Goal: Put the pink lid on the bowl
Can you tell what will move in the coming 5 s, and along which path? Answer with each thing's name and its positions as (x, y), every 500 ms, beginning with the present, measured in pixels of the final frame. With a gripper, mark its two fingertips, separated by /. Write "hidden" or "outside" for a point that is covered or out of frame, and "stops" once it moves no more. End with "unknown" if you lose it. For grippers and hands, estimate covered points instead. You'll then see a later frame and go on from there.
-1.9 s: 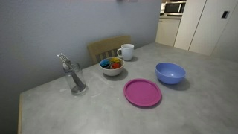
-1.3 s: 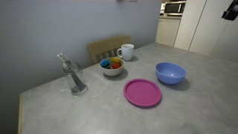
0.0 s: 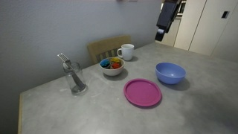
gripper: (163, 32)/(158, 39) (139, 56)/(129, 63) (137, 60)/(126, 67) (132, 74)/(121, 81) (134, 88)/(122, 95) (134, 92)/(121, 100) (137, 93)/(124, 102) (140, 92)/(127, 103) (139, 92)/(128, 102) (137, 93)/(128, 101) (134, 94)/(129, 99)

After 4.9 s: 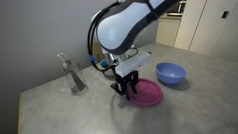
pink lid: (144, 92) (142, 89) (141, 88) (138, 88) (137, 90) stops
gripper: (135, 93)/(128, 99) (132, 95)/(131, 97) (132, 95)/(130, 97) (131, 92)/(129, 94) (133, 84)/(131, 86) (123, 80)/(118, 86) (115, 86)/(105, 97) (115, 99)/(101, 111) (121, 93)/(106, 104) (136, 94)/(121, 105) (140, 94)/(128, 105)

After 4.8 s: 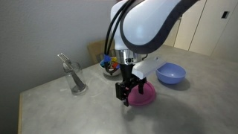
pink lid: (137, 91) (137, 91) (137, 91) (137, 91) (137, 89) (141, 85) (145, 81) (152, 74) (152, 71) (158, 70) (173, 72)
gripper: (140, 94)/(127, 105) (137, 93)/(125, 105) (134, 91)/(122, 102) (133, 93)/(122, 103) (129, 95)/(124, 100) (127, 96)/(126, 98) (131, 96)/(129, 98) (140, 83)/(139, 85) (142, 76)/(141, 78) (144, 76)/(142, 77) (164, 76)/(163, 78)

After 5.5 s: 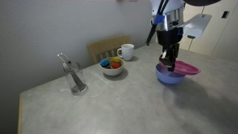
pink lid: (180, 68) (174, 67) (169, 65) (165, 64) (174, 62) (180, 60) (181, 60) (178, 62) (174, 62) (171, 63) (170, 64)
blue bowl: (170, 73) (169, 71) (168, 70) (167, 69) (168, 69) (168, 69) (168, 69) (168, 69) (169, 69) (168, 69) (167, 69)
gripper: (172, 69)/(171, 70) (169, 65)/(169, 66) (161, 65)/(160, 66) (160, 64)/(160, 65) (171, 62)/(170, 63) (178, 56)/(177, 57) (176, 59)/(176, 61) (174, 62)/(173, 63) (170, 61)/(169, 62) (165, 65)/(164, 66) (163, 66)/(163, 67)

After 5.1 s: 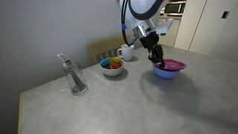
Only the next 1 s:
gripper: (163, 66)/(163, 67) (163, 63)/(161, 69) (160, 59)/(156, 68)

